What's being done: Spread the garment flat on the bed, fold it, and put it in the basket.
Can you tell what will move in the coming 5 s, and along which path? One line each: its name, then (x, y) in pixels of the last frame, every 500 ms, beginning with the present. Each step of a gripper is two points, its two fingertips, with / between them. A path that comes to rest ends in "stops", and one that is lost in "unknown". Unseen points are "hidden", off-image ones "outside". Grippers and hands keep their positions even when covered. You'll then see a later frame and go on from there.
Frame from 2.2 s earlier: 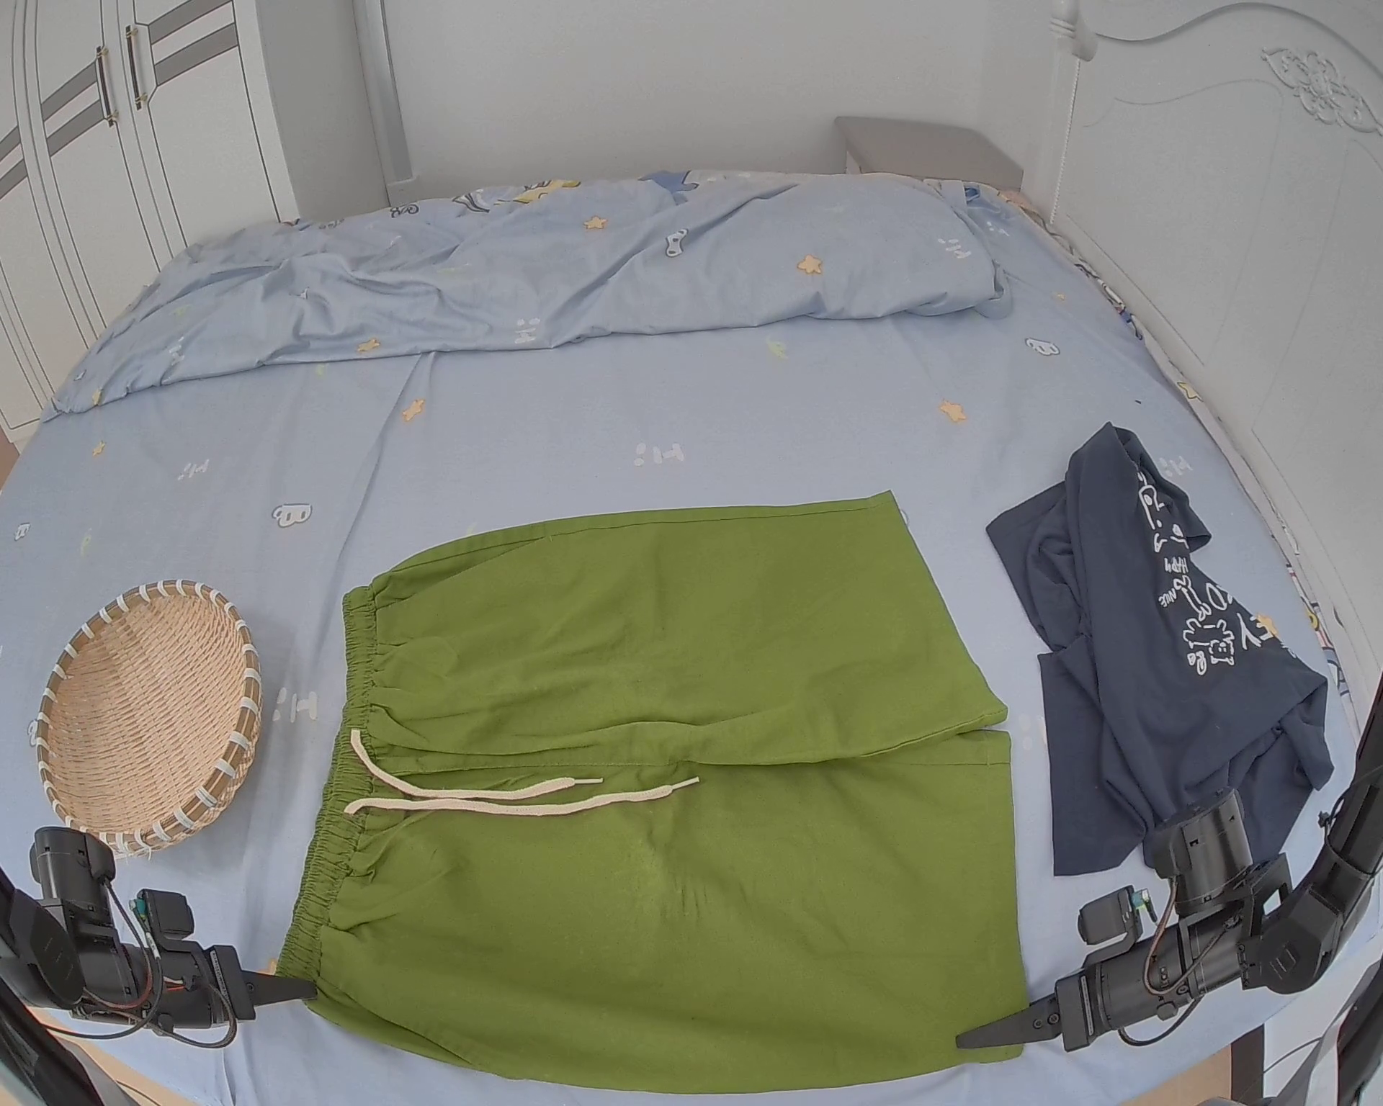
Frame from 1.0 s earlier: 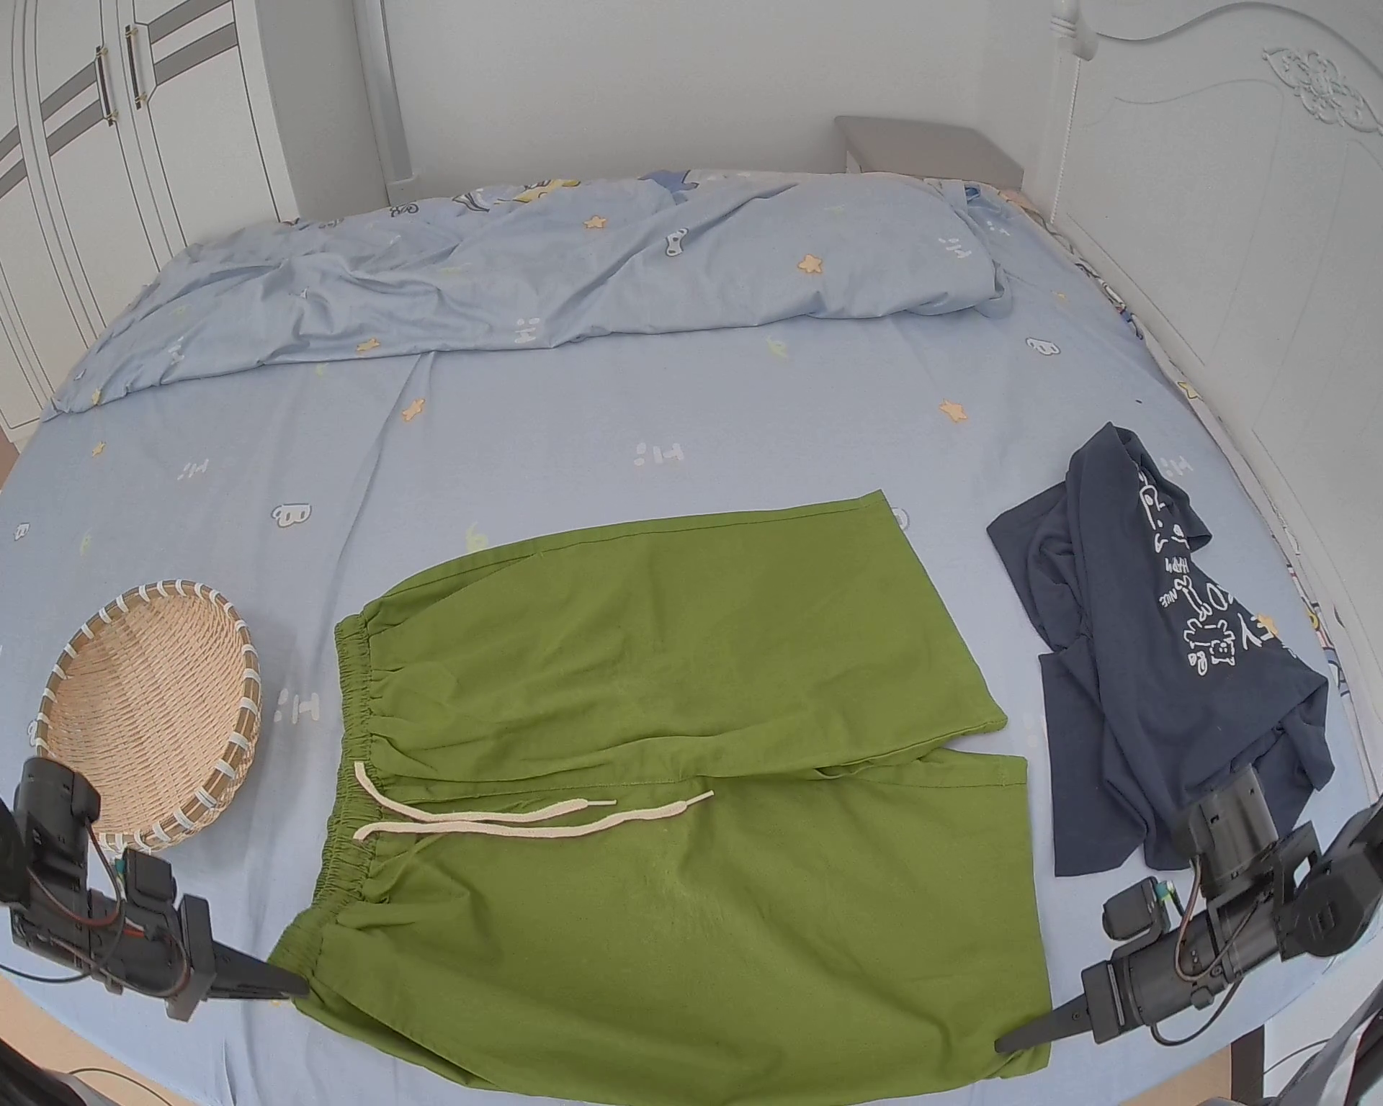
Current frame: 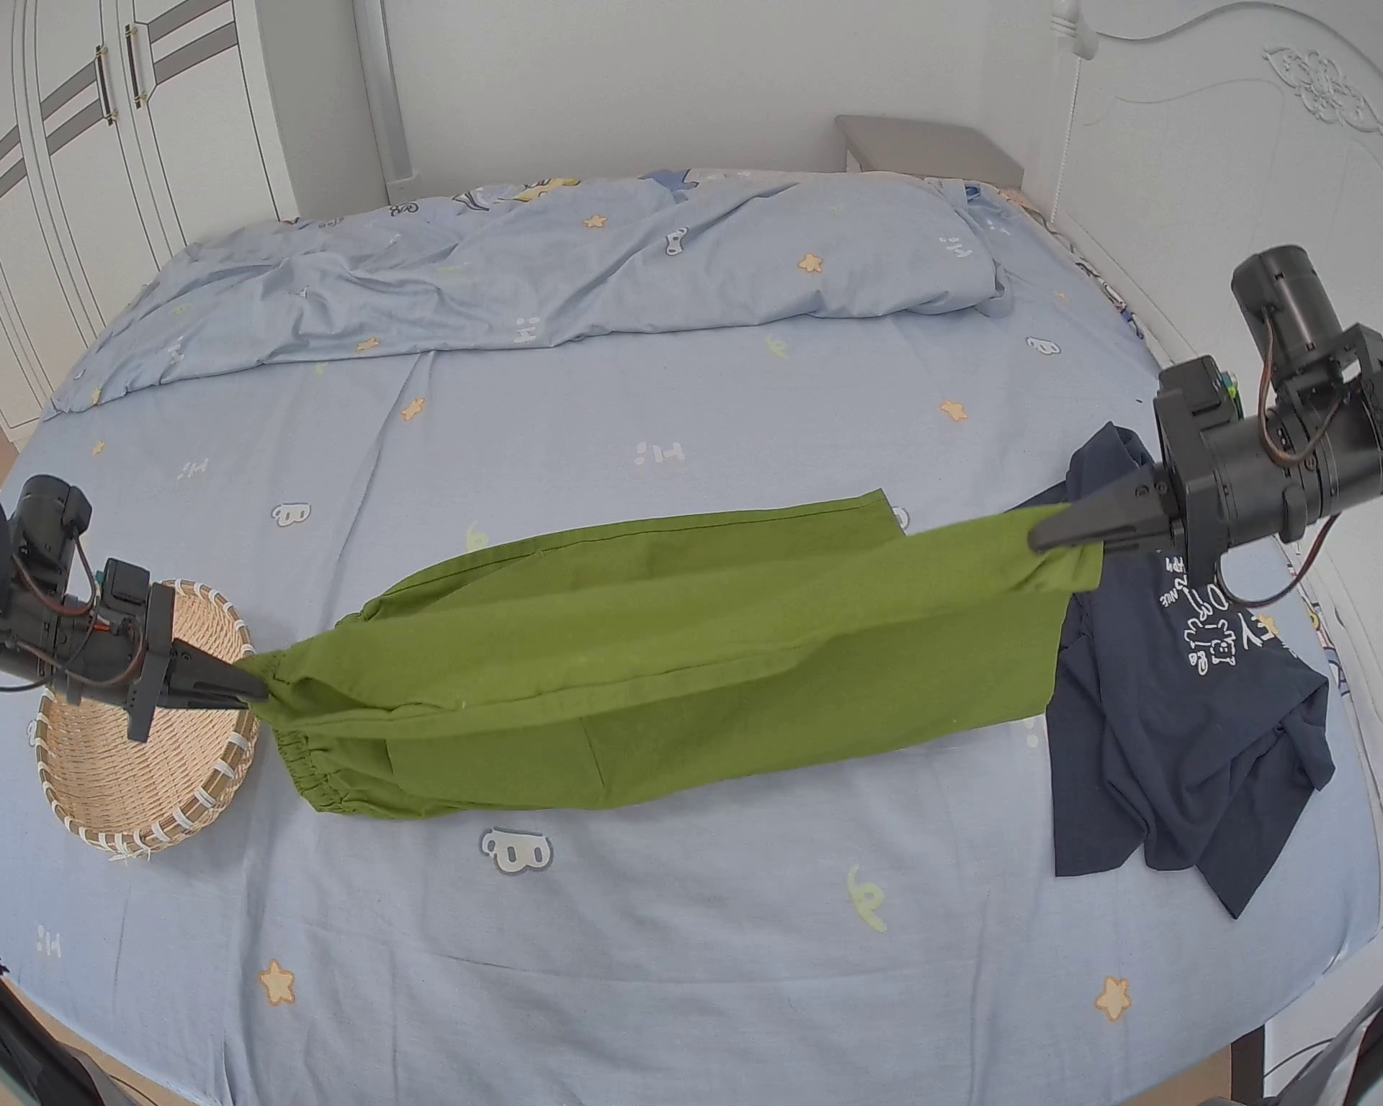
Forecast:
robot's left gripper: (253, 690)/(257, 682) (279, 638)/(283, 630) (292, 644)/(296, 636) (286, 658)/(290, 650) (279, 644)/(283, 636) (276, 607)/(280, 599) (284, 585)/(288, 578) (286, 590)/(289, 582) (284, 589)/(287, 582) (298, 595)/(302, 588) (297, 601)/(306, 585)
robot's right gripper: (1028, 540)/(1031, 546) (987, 498)/(990, 504) (1015, 561)/(1019, 567) (1058, 597)/(1061, 603) (1015, 507)/(1018, 514) (969, 470)/(973, 476) (943, 532)/(946, 537) (932, 462)/(935, 466) (931, 436)/(933, 439) (929, 460)/(932, 463) (922, 477)/(924, 480)

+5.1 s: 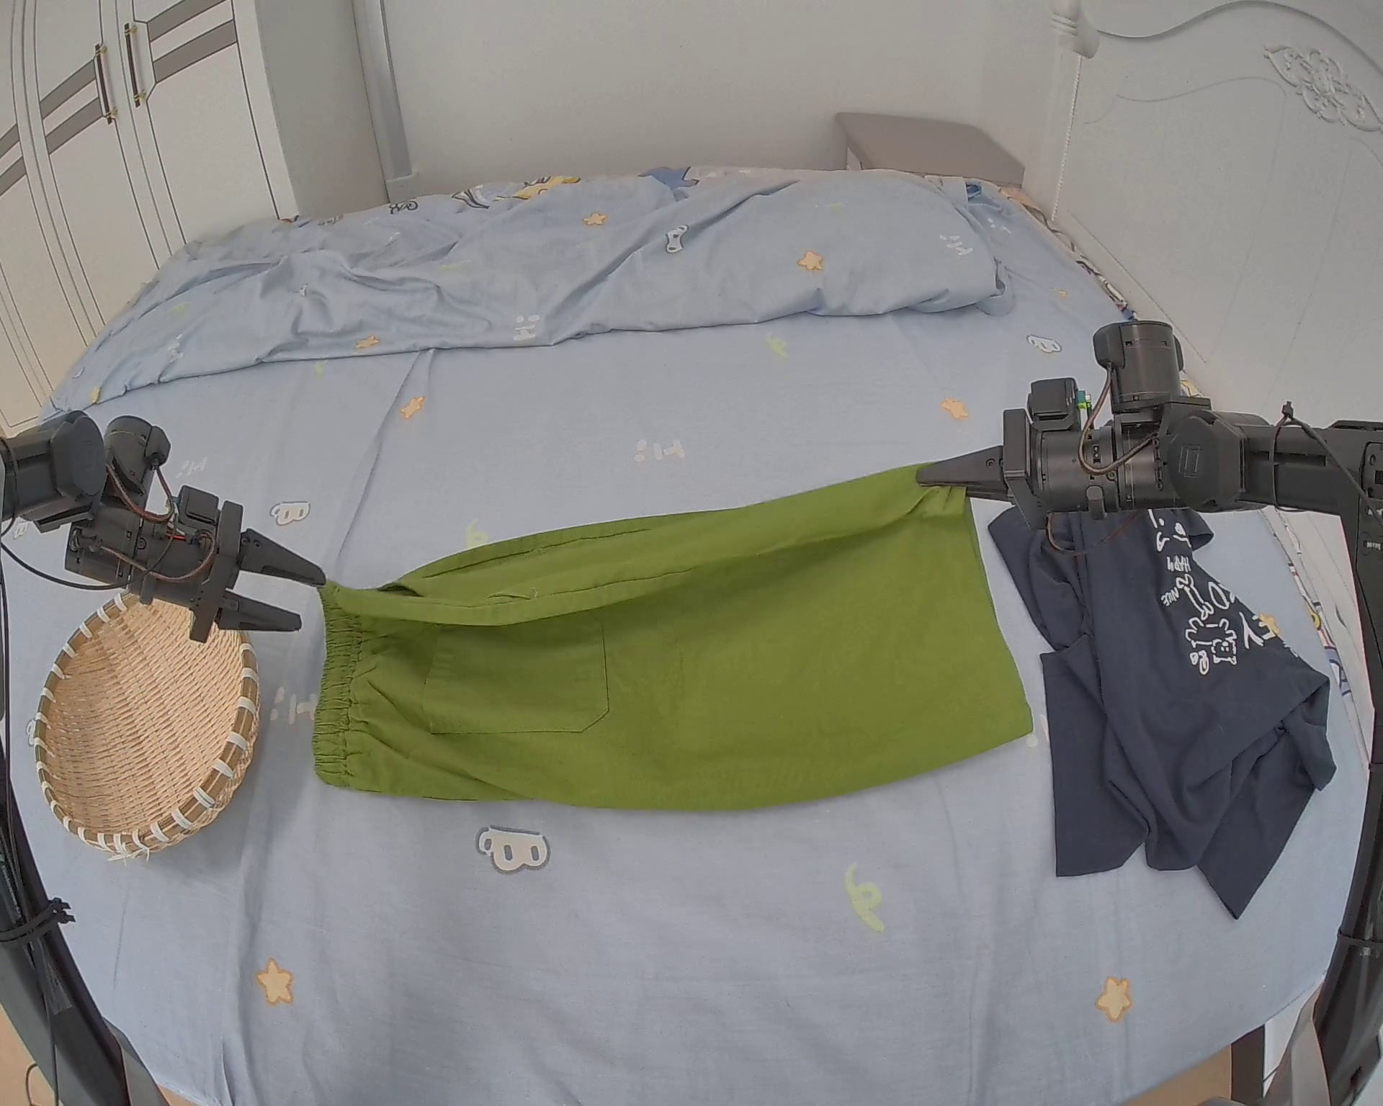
robot's left gripper: (294, 615)/(315, 575) (305, 632)/(345, 561) (345, 609)/(388, 537) (383, 645)/(423, 567) (373, 566)/(412, 493) (375, 567)/(411, 508) (360, 618)/(397, 561) (314, 701)/(361, 665) (310, 682)/(361, 653) (335, 700)/(389, 675) (360, 701)/(401, 657)
robot's right gripper: (917, 480)/(922, 485) (880, 485)/(920, 528) (858, 483)/(899, 532) (866, 470)/(907, 524) (866, 485)/(907, 532) (866, 510)/(906, 554) (890, 533)/(929, 576) (934, 576)/(972, 617) (939, 570)/(976, 610) stops

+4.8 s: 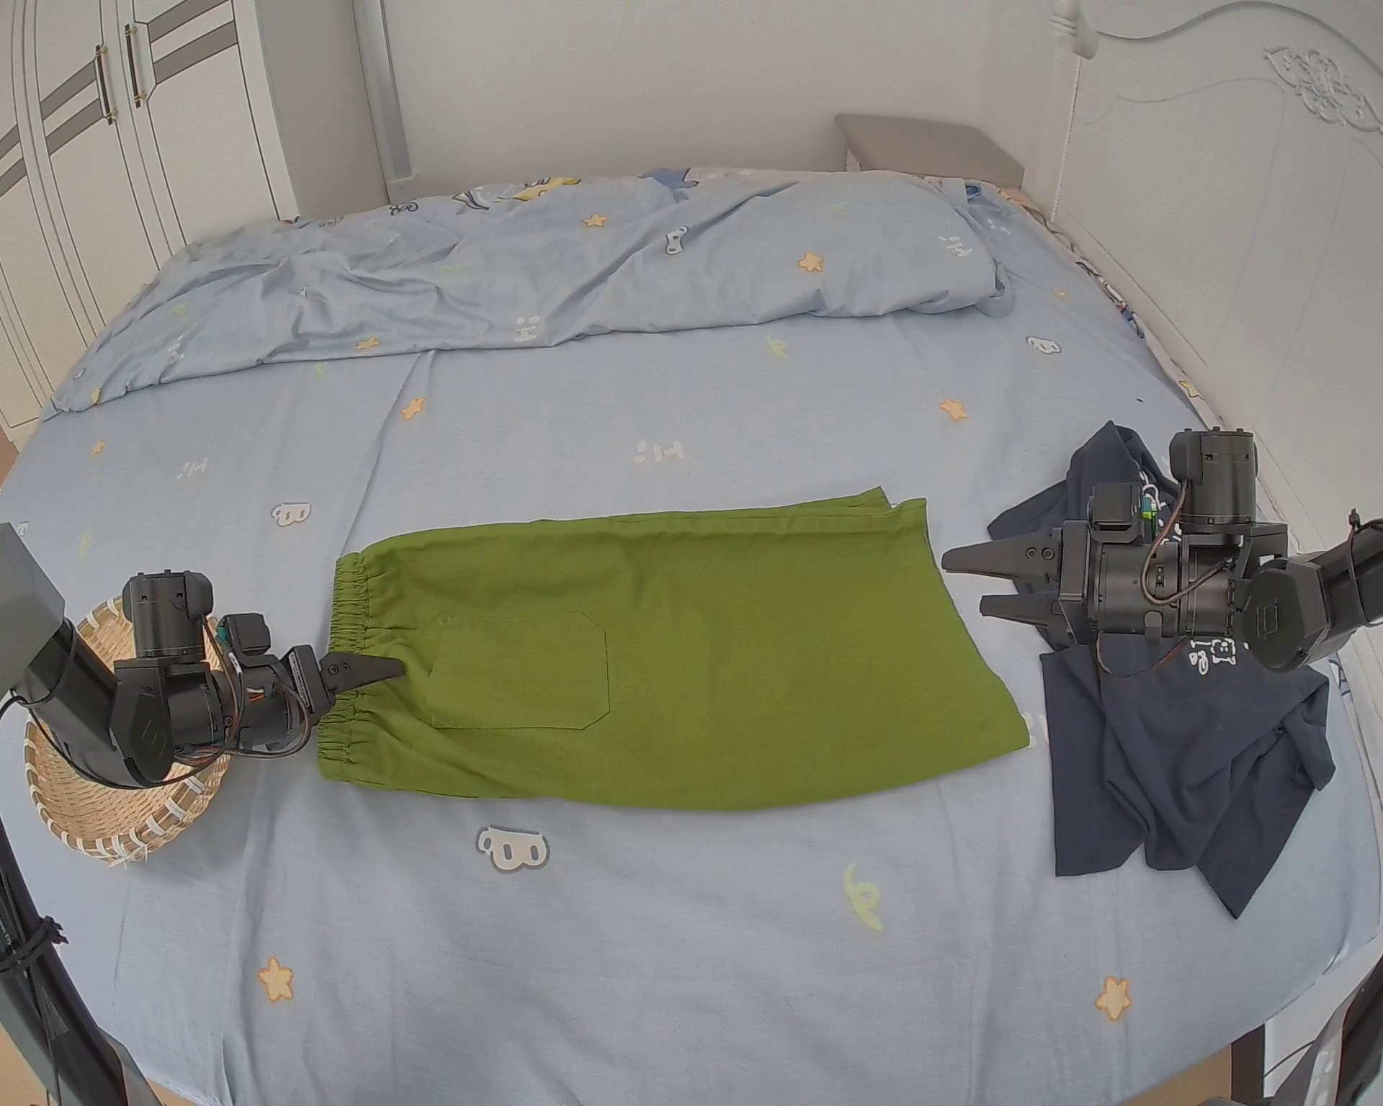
green shorts: (668, 655) (661, 652) (654, 649) (647, 645) (645, 648) (646, 650) (647, 650) (652, 658) (666, 725) (663, 857) (633, 907)
robot's left gripper: (344, 703)/(394, 666) (368, 699)/(401, 658) (364, 665)/(370, 656) (353, 647)/(358, 638) (356, 648)/(361, 639) (358, 649)/(364, 640) (357, 648)/(363, 639) (355, 655)/(361, 646) (343, 718)/(350, 709) (316, 862)/(323, 858) (284, 897)/(292, 894)
robot's right gripper: (939, 566)/(976, 605) (941, 563)/(977, 603) (945, 563)/(981, 604) (946, 600)/(985, 645) (914, 652)/(959, 688) (889, 677)/(934, 709) (918, 695)/(922, 698) (934, 670)/(939, 673) (978, 715)/(982, 719) (979, 888)/(983, 889) (954, 953)/(960, 952)

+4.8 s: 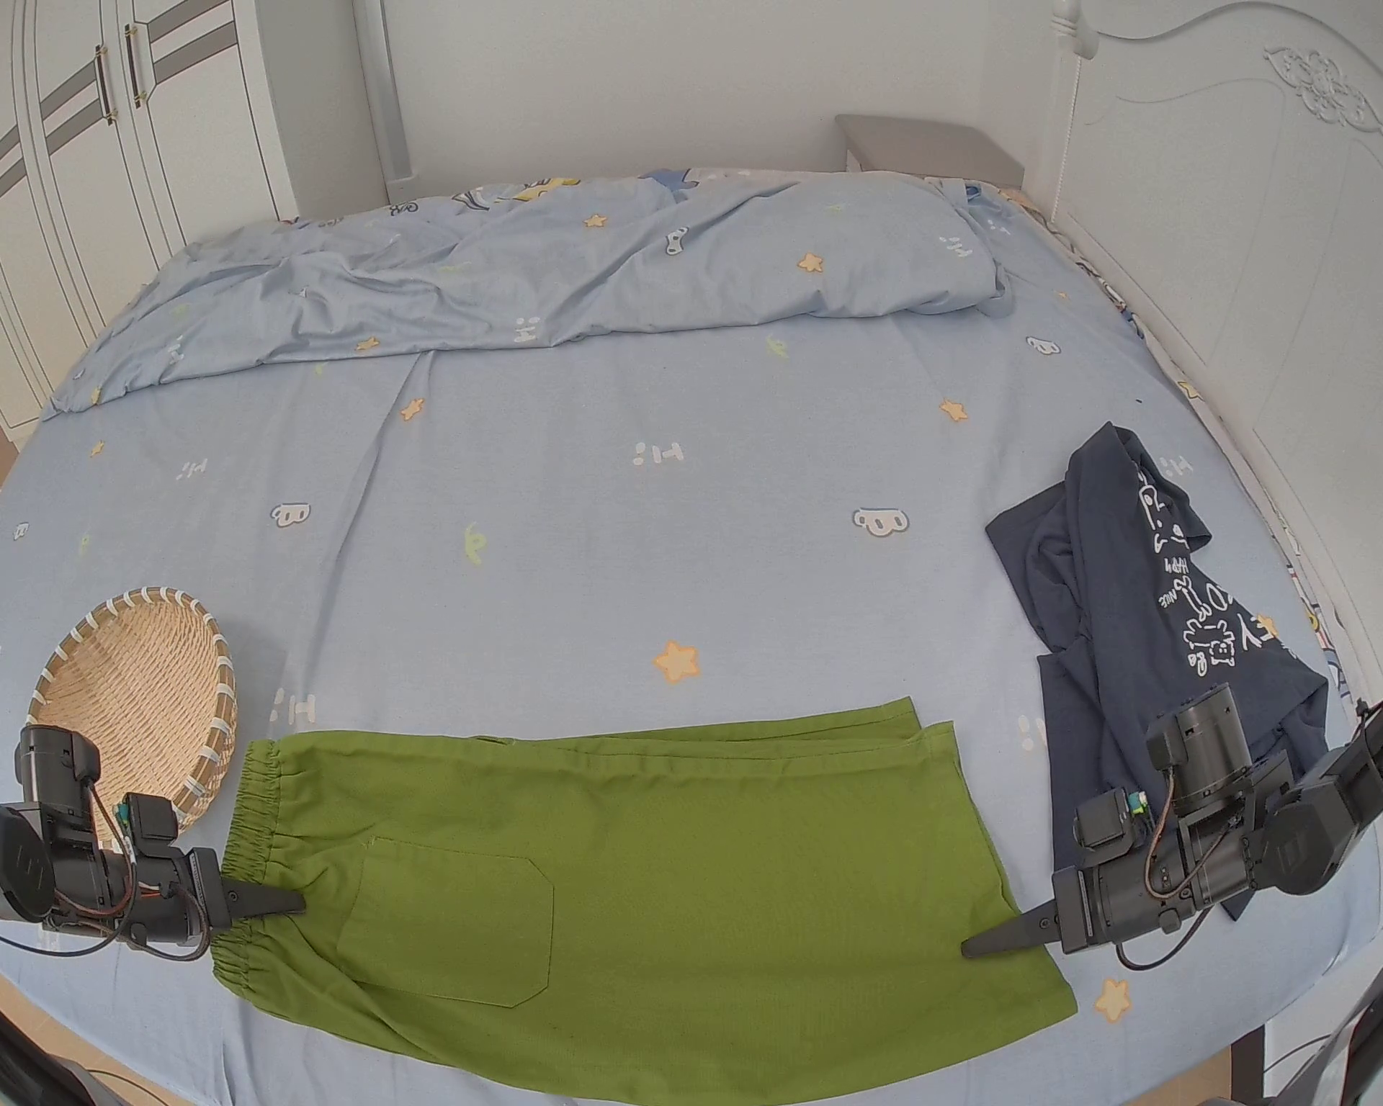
green shorts: (642, 907) (620, 907) (570, 901) (548, 890) (538, 878) (605, 880) (679, 902) (691, 912) stops
robot's left gripper: (285, 895)/(293, 892) (273, 888)/(281, 885) (216, 840)/(225, 837) (176, 789)/(187, 789) (268, 785)/(282, 789) (467, 793)/(490, 798) (655, 855)/(702, 857) (716, 849)/(882, 811) (479, 857)/(564, 821) (472, 890)/(533, 868) (560, 938)/(626, 914)
robot's right gripper: (960, 948)/(965, 948) (933, 948)/(984, 942) (1001, 769)/(1044, 784) (1016, 739)/(1056, 756) (1018, 739)/(1058, 757) (1015, 745)/(1056, 762) (1013, 749)/(1054, 767) (1010, 753)/(1052, 770) (1006, 760)/(1048, 775) stops

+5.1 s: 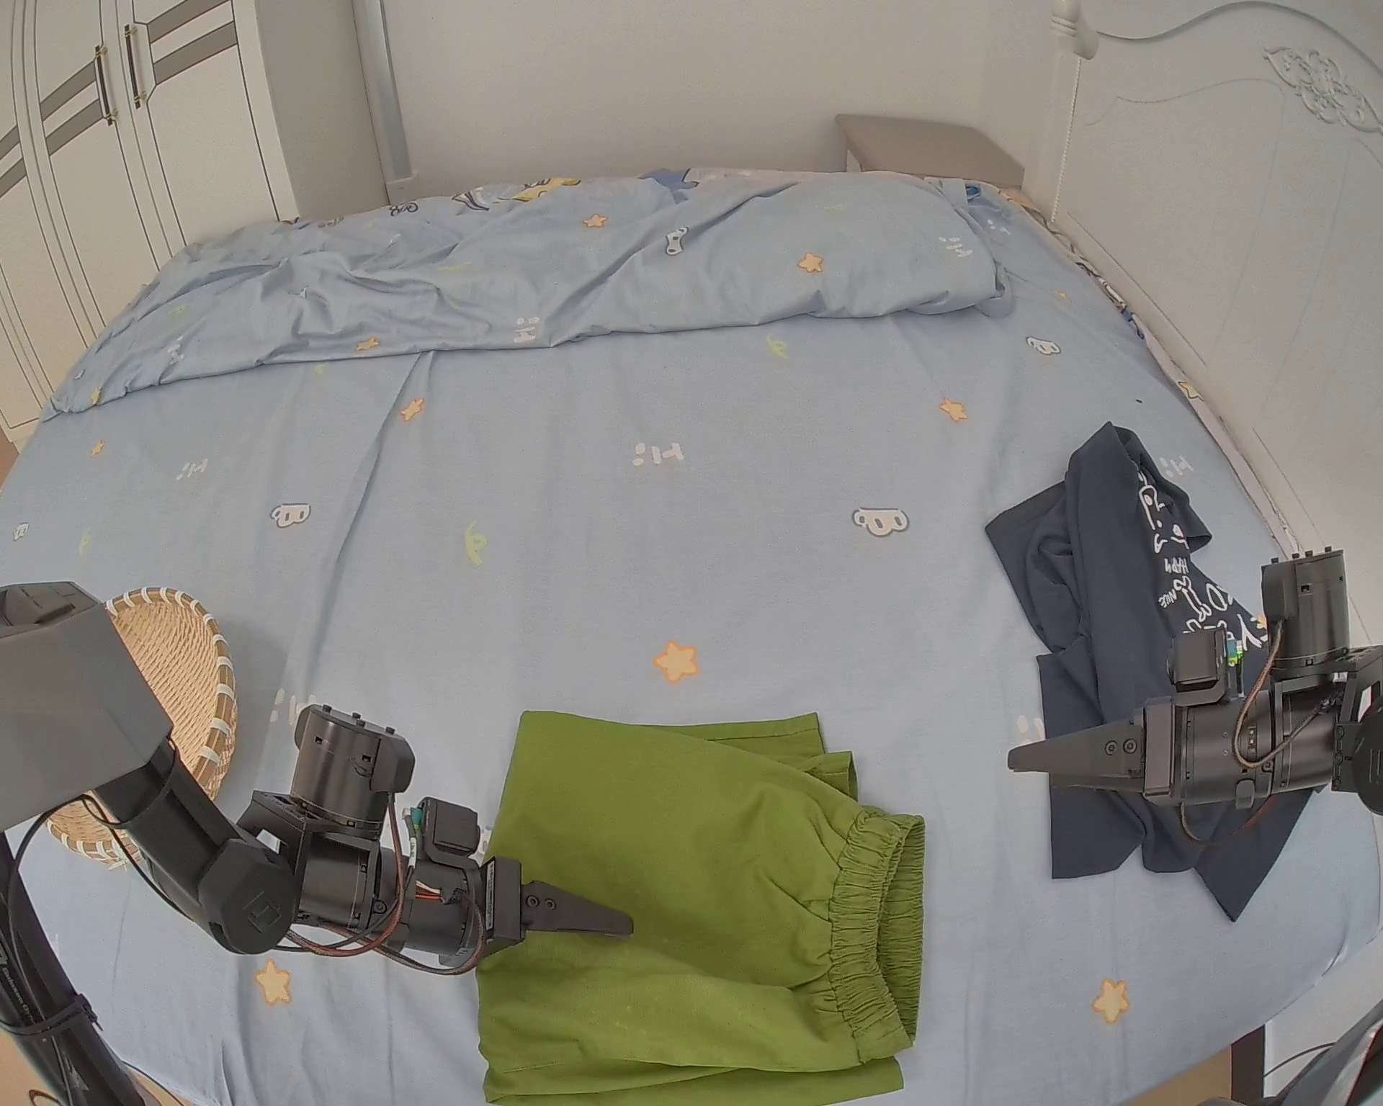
green shorts: (691, 912) (658, 883) (565, 836) (507, 794) (489, 787) (524, 824) (495, 817) (414, 771) (332, 724) (315, 725) (319, 728)
round wicker basket: (132, 724) (132, 724) (135, 725) (153, 732) (195, 746) (247, 766) (267, 770) (268, 763) stops
robot's left gripper: (567, 940)/(622, 918) (558, 862)/(563, 858) (472, 782)/(478, 778) (414, 715)/(420, 709) (419, 719)/(424, 714) (468, 770)/(474, 766) (507, 701)/(515, 699) (267, 480)/(272, 474) (214, 670)/(218, 664) (226, 753)/(230, 747) (231, 768)/(270, 731)
robot's right gripper: (1005, 763)/(1047, 776) (1003, 766)/(1045, 779) (992, 778)/(1035, 789) (986, 784)/(1030, 795) (985, 785)/(1030, 796) (986, 782)/(1030, 792) (997, 768)/(1039, 779) (994, 773)/(1037, 783) (1001, 772)/(1042, 780) (998, 785)/(1037, 787) (996, 788)/(1035, 789)

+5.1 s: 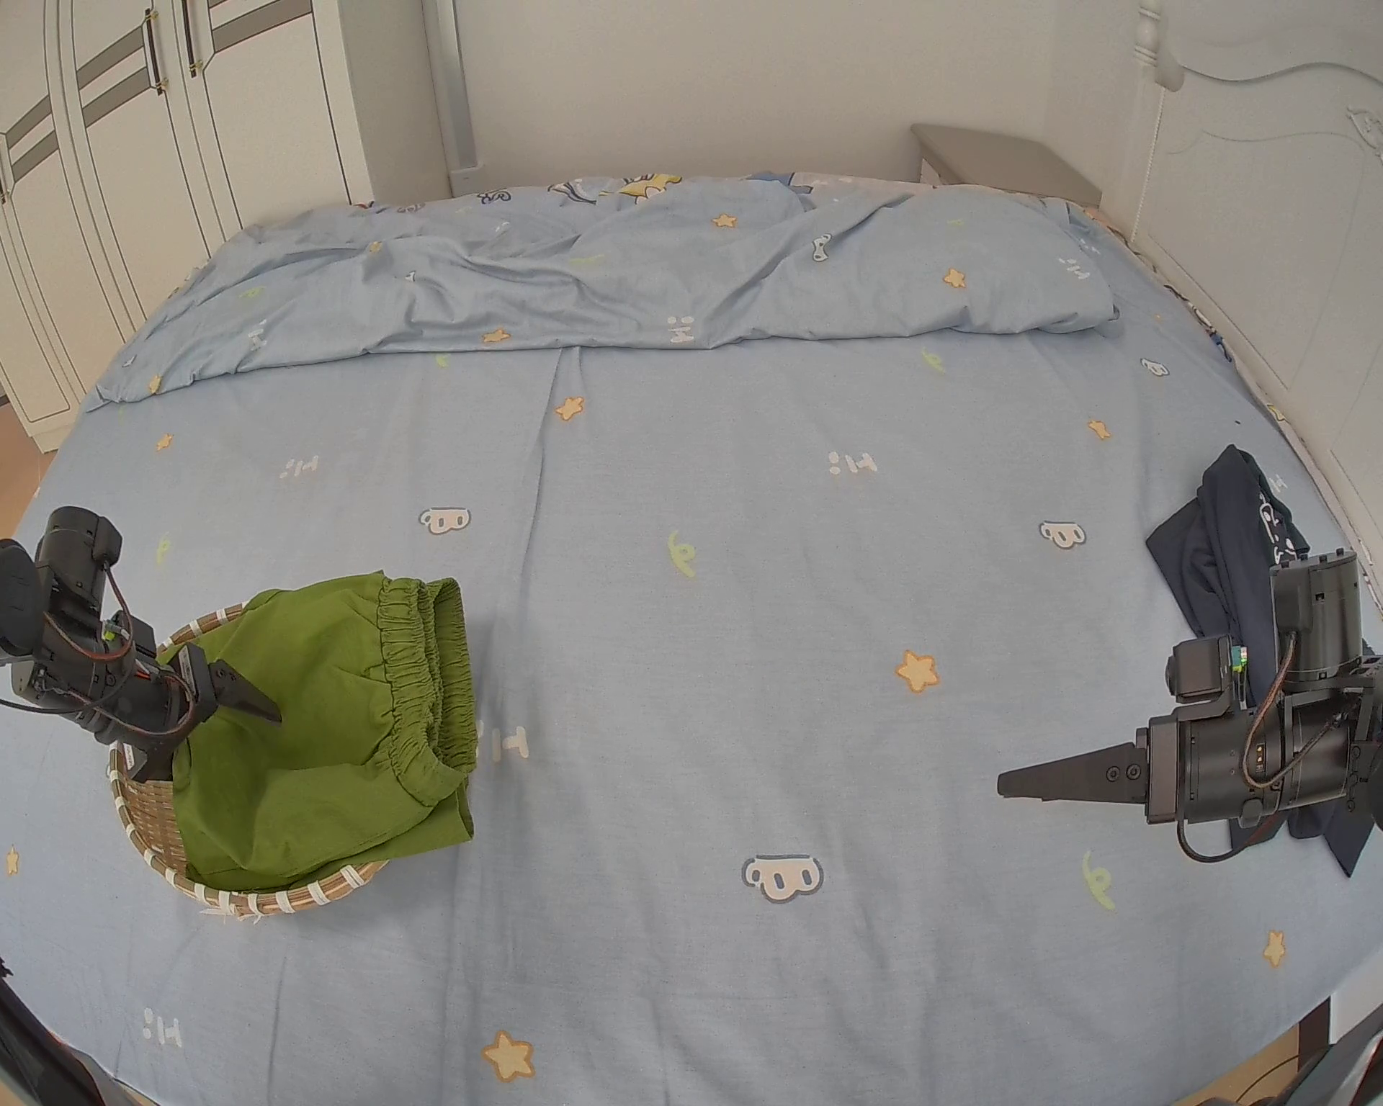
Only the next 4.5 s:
robot's left gripper: (211, 765)/(271, 709) (124, 695)/(198, 632) (91, 802)/(150, 744) (51, 965)/(86, 940) (74, 980)/(123, 995) (59, 928)/(159, 988) (58, 927)/(153, 975) stops
robot's right gripper: (995, 789)/(1034, 790) (992, 795)/(1031, 793) (1011, 862)/(1065, 831) (1161, 1023)/(1195, 956) (1232, 1063)/(1259, 986) (1285, 986)/(1336, 906) (1302, 935)/(1373, 874) (1321, 906)/outside (1299, 929)/(1373, 876) (1301, 927)/(1375, 874)

